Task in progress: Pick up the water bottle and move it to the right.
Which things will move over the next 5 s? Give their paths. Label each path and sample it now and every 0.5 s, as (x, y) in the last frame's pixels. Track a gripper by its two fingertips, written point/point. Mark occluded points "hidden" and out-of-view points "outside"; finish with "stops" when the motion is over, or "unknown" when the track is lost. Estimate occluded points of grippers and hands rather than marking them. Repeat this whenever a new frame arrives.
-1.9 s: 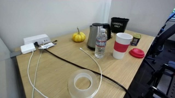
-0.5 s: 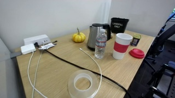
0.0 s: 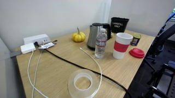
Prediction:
gripper: outside outside outside outside outside (120, 15)/(107, 20) (117, 21)/(105, 25) (117, 20)/(105, 25) (116, 22)/(103, 25) (112, 27)/(100, 28) (109, 32)/(97, 32)

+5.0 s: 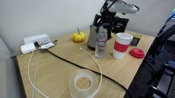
clear plastic water bottle: (101, 44) (101, 44) (101, 44) (101, 44) (101, 44) (101, 44) (101, 44) (101, 44) (101, 44) (100, 38) (98, 32)
gripper: (109, 32)/(97, 32) (105, 30)/(93, 29) (104, 29)/(91, 29) (104, 29)/(91, 29) (104, 29)/(91, 29) (106, 29)/(93, 29) (109, 30)/(97, 32) (107, 33)/(99, 34) (105, 33)/(100, 34) (105, 31)/(100, 32) (104, 20)/(98, 21)

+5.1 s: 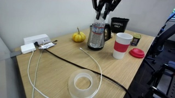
clear plastic water bottle: (98, 31) (88, 22) (78, 13) (77, 11) (76, 11) (83, 13) (92, 15) (95, 19) (95, 25) (96, 29) (96, 30)
gripper: (103, 19)/(98, 18) (97, 11)/(91, 10) outside outside outside (86, 0)/outside (95, 3)/(91, 2) (98, 14)/(95, 14) (98, 19)/(95, 18) (98, 22)/(94, 21) (99, 22)/(93, 21)

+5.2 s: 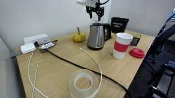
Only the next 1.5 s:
gripper: (99, 20)/(91, 18) (97, 7)/(86, 4) outside outside

